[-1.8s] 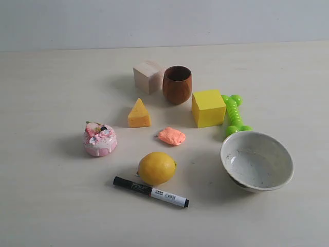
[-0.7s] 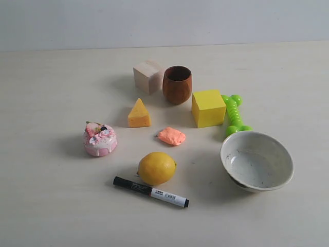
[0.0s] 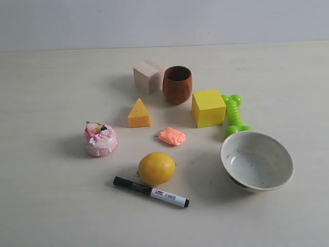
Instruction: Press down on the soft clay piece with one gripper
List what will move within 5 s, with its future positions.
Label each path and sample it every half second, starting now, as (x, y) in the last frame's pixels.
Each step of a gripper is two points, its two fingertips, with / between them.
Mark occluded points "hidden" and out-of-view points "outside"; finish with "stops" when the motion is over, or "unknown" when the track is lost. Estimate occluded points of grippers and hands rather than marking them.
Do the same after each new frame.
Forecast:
robot's right gripper: outside outside (253, 39)/(253, 40) (230, 42)/(231, 42) (196, 66)/(196, 66) (194, 113)/(194, 113) (184, 120)/(185, 120) (172, 122)/(172, 122) (171, 123)/(171, 123) (168, 121)/(168, 121) (168, 134)/(168, 134)

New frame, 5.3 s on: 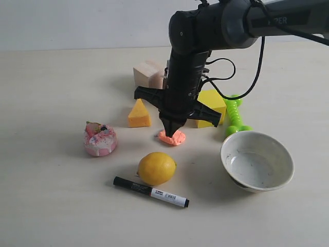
robot's right gripper: (169, 135)/(170, 135) (170, 133)/(171, 133) (172, 129)/(172, 129) (171, 136)/(171, 136) (170, 138)/(170, 138) (169, 143)/(170, 143) (169, 144)/(169, 144) (169, 144)/(169, 144) (169, 144)/(169, 144) (168, 140)/(169, 140) (169, 137)/(169, 137)

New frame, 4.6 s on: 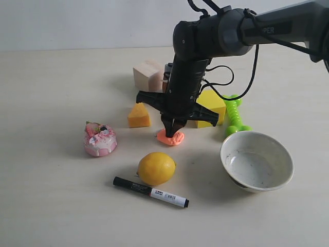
robot's right gripper: (168, 140)/(169, 140) (167, 137)/(167, 137) (164, 133)/(165, 133) (170, 76)/(170, 76) (198, 29)/(199, 29) (218, 9)/(219, 9) outside outside outside outside outside

